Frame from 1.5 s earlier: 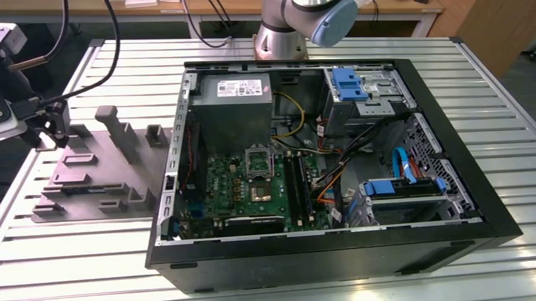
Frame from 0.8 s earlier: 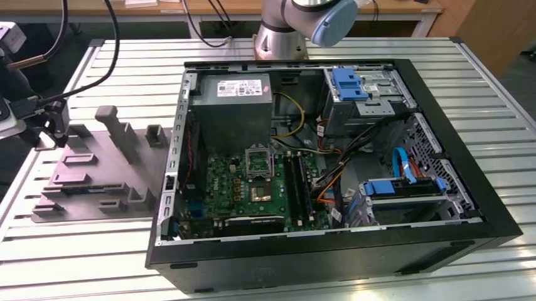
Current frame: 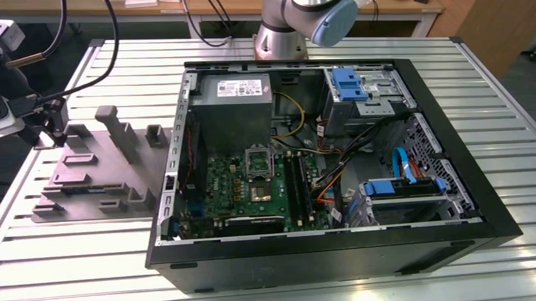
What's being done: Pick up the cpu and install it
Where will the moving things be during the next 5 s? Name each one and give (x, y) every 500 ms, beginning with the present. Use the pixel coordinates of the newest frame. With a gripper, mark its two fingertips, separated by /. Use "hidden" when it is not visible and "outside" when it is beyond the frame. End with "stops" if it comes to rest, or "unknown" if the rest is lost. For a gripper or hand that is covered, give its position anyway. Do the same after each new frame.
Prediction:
square CPU chip: (45, 148) (45, 147) (44, 147) (43, 146) (42, 146) (42, 145) (41, 145) (40, 144) (39, 143) stops

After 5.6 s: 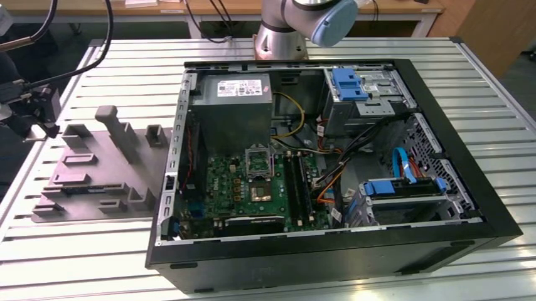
square CPU chip: (35, 140) (34, 139) (33, 138) (32, 137) (31, 136) (30, 135) (29, 135) (28, 133) (25, 131) (22, 127) (18, 124)
gripper: (58, 142)/(35, 143) (57, 141)/(34, 142) (56, 140)/(33, 141) (56, 139)/(32, 140) (55, 138)/(31, 139) (54, 138)/(30, 138) (53, 137)/(29, 137) (52, 135)/(28, 136) (50, 133)/(25, 134) (47, 130)/(22, 131) (43, 126)/(18, 127)

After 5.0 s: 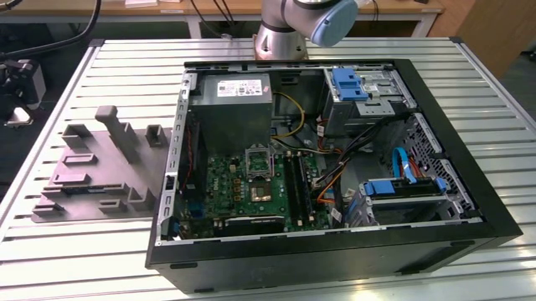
square CPU chip: (18, 124) (14, 120) (11, 117) (9, 115) (7, 112) (5, 108) (2, 105) (1, 102) hidden hidden hidden
gripper: (43, 126)/(18, 127) (40, 123)/(14, 123) (37, 120)/(11, 121) (36, 119)/(10, 119) (34, 116)/(7, 117) (31, 114)/(4, 114) (28, 110)/(0, 110) (24, 106)/outside (20, 102)/outside (17, 99)/outside (17, 98)/outside

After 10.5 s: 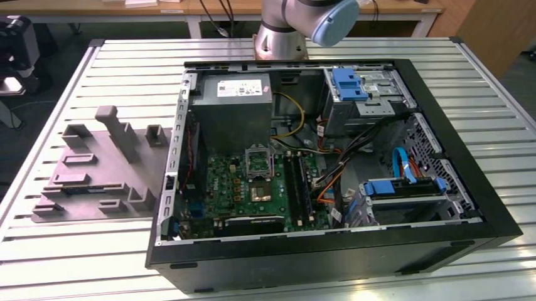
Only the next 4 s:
gripper: (35, 97)/(7, 98) (37, 97)/(9, 98) (39, 97)/(11, 98) (40, 97)/(12, 98) (41, 97)/(13, 97) (42, 97)/(14, 97) (43, 97)/(15, 97) stops

